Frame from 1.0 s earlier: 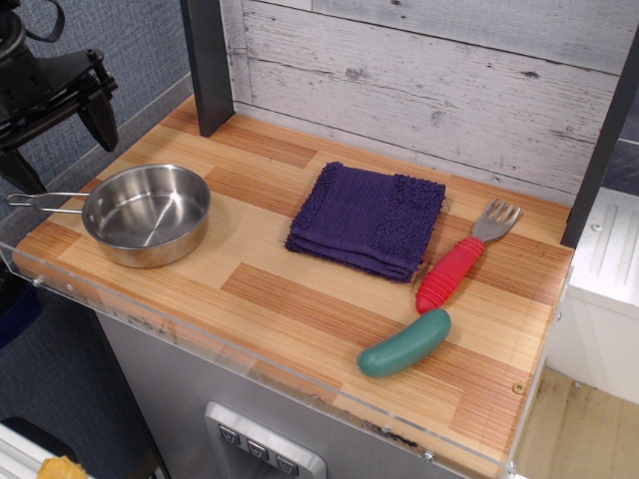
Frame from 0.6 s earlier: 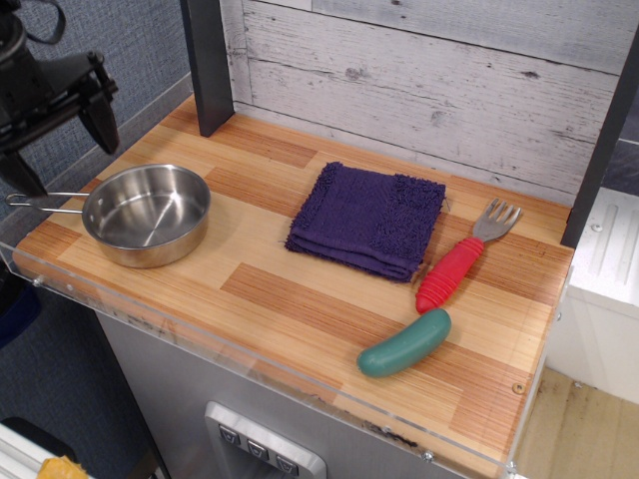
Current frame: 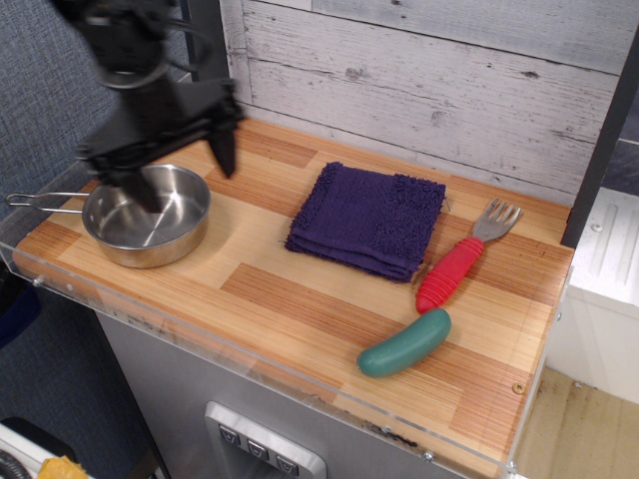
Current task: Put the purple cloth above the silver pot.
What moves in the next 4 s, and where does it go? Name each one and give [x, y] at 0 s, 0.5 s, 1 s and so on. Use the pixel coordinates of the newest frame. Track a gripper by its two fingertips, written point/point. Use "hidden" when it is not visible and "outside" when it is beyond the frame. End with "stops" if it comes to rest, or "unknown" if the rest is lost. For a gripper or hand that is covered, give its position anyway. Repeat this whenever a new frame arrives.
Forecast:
purple folded cloth: [366, 221] [366, 221] [366, 221] [366, 220] [365, 219] [344, 204] [290, 171] [259, 151] [251, 159]
black robot gripper: [156, 212]/[230, 177] [258, 227]/[336, 207] [318, 233]/[394, 217] [326, 231]/[396, 217] [330, 230]/[395, 216] [310, 214]/[373, 201] [260, 184]/[318, 168] [227, 166]/[283, 148] [217, 173]/[272, 153]

